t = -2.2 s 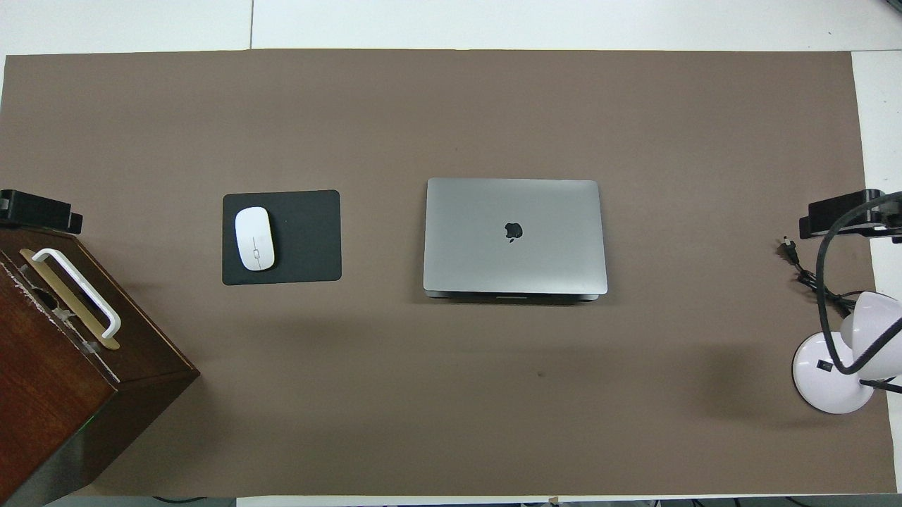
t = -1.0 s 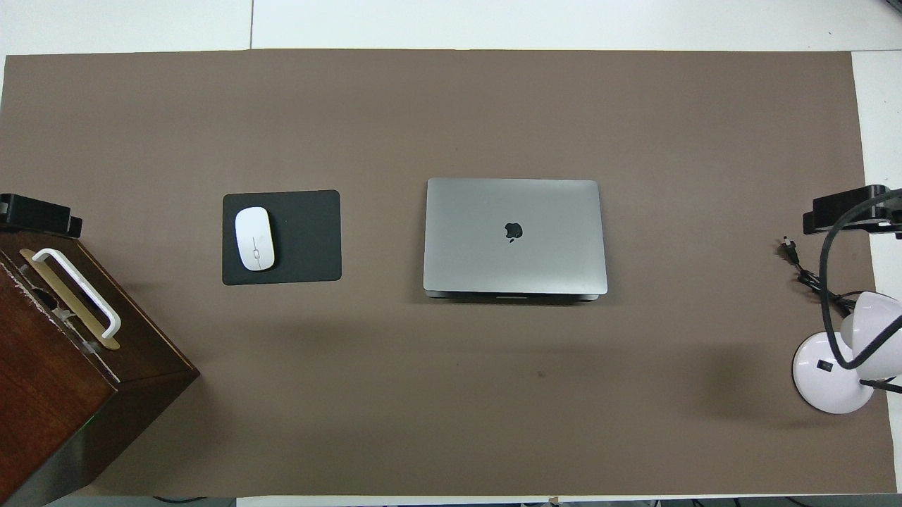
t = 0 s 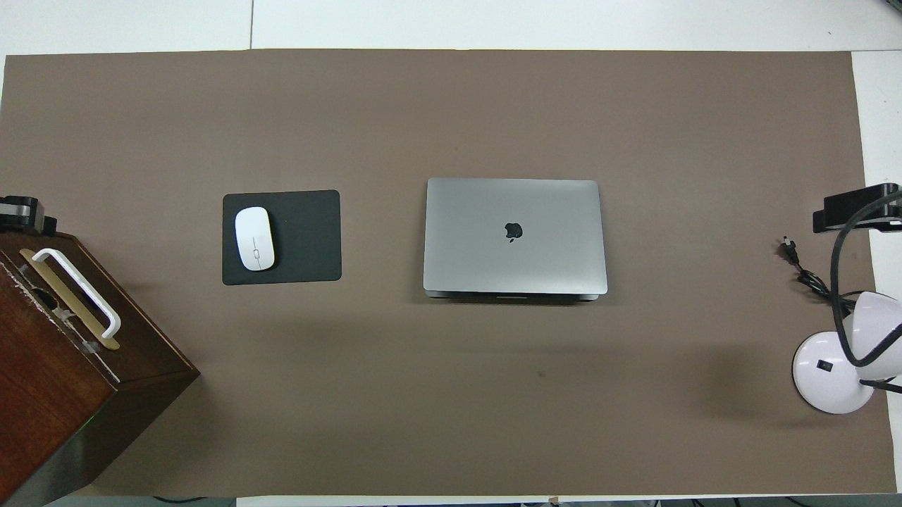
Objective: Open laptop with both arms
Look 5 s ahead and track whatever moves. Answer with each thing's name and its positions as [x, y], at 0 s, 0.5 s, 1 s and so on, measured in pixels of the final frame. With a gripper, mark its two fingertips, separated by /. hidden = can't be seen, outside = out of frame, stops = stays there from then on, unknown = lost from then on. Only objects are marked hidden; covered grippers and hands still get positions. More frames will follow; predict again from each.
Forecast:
robot's left gripper: [44, 218]/[43, 218] [70, 179]/[70, 179] [158, 157]/[157, 158] [250, 204]/[249, 204] [291, 258]/[290, 258] [336, 298]/[335, 297] [379, 310]/[378, 310] [407, 315]/[407, 315] [413, 316]/[412, 316] [423, 304]/[423, 304] [429, 295]/[428, 295]
robot's right gripper: outside/[821, 221] outside/[821, 221] outside/[825, 221] outside/[818, 211] [855, 206]/[781, 195] [787, 211]/[728, 183] [693, 216]/[651, 175] [617, 226]/[588, 176] [580, 261]/[564, 209] [552, 294]/[540, 247] [545, 305]/[534, 260]

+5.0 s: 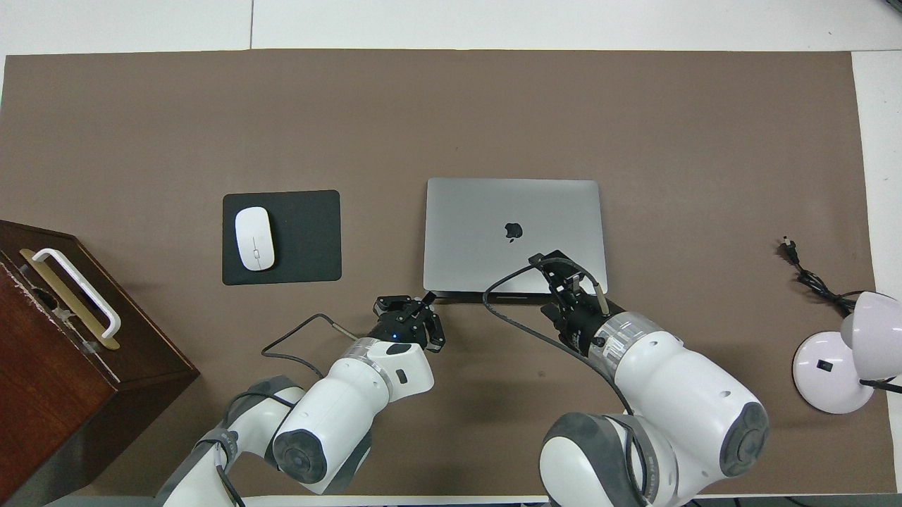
silver laptop: [514, 239] [514, 239] [514, 239] [514, 239] [515, 239] [516, 238] [518, 237] [518, 236] [517, 231] [517, 220] [517, 210]
robot's left gripper: [429, 295]/[428, 295] [429, 284]/[429, 284] [428, 279]/[428, 279] stops
robot's right gripper: [545, 305]/[534, 260] [542, 306]/[529, 264] [541, 300]/[525, 259] [546, 294]/[530, 253] [545, 292]/[529, 250] [538, 281]/[523, 239] [536, 258]/[523, 215] [534, 219]/[521, 176] [547, 170]/[538, 122] [557, 148]/[545, 99] [561, 131]/[548, 82]

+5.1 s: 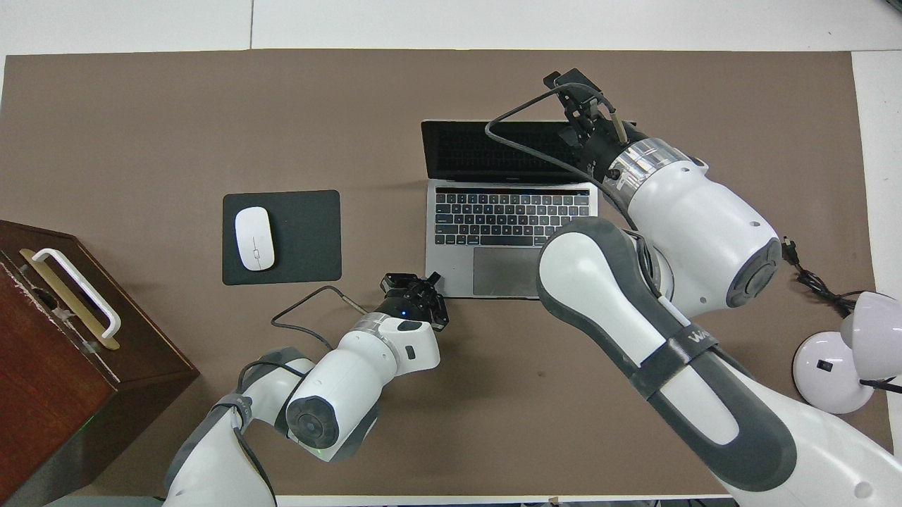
robot's left gripper: [433, 275]/[433, 275] [433, 275]/[433, 274] [433, 273]/[432, 272] [437, 263]/[437, 263] [423, 260]/[423, 259] [384, 263]/[384, 263] [300, 246]/[283, 241] [229, 252]/[164, 238] [135, 239]/[64, 234] [64, 239]/outside [91, 227]/[7, 226]
robot's right gripper: [562, 129]/[549, 81] [557, 125]/[542, 76] [534, 116]/[516, 66] [548, 89]/[522, 37] [636, 95]/[599, 55] [767, 142]/[717, 117] [882, 180]/[811, 169] outside/[848, 183] outside/[859, 187] outside/[843, 186] outside/[850, 181]

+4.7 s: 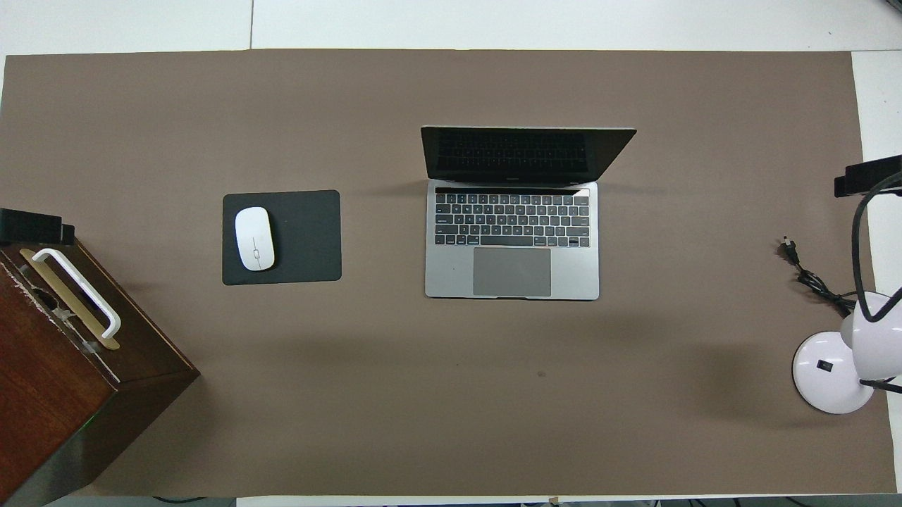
robot's left gripper: [64, 228]/outside [102, 230]/[20, 228] [101, 230]/[19, 228] stops
robot's right gripper: outside/[845, 184] outside/[850, 181] outside/[845, 183] outside/[855, 185] outside/[852, 200] outside/[853, 209] stops

